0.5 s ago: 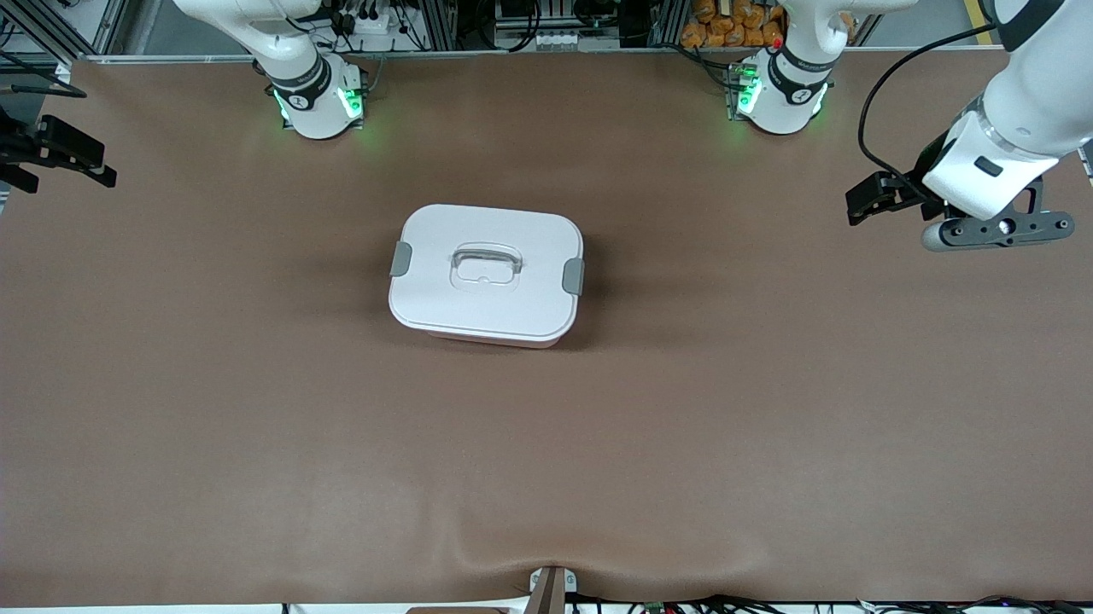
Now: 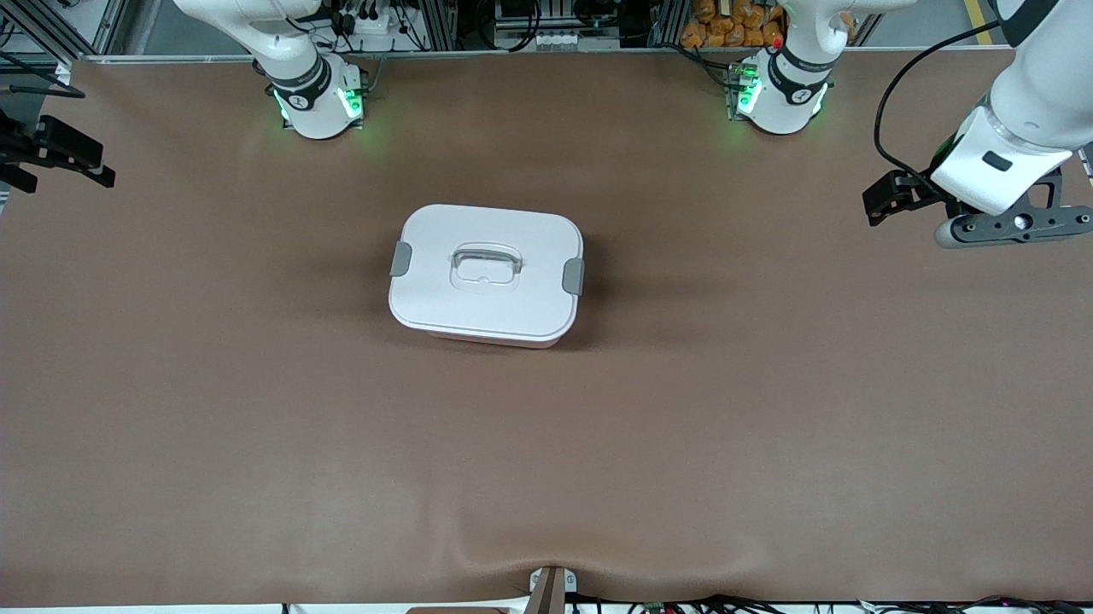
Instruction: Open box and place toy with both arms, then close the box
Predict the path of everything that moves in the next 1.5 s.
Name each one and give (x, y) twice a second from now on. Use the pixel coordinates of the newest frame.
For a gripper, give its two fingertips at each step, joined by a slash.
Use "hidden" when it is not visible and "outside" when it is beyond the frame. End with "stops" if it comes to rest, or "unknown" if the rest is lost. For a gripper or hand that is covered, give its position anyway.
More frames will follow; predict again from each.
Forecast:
robot's left gripper: (879, 227)/(953, 220) (900, 224)/(975, 223) (910, 219)/(985, 218) (912, 215)/(986, 214)

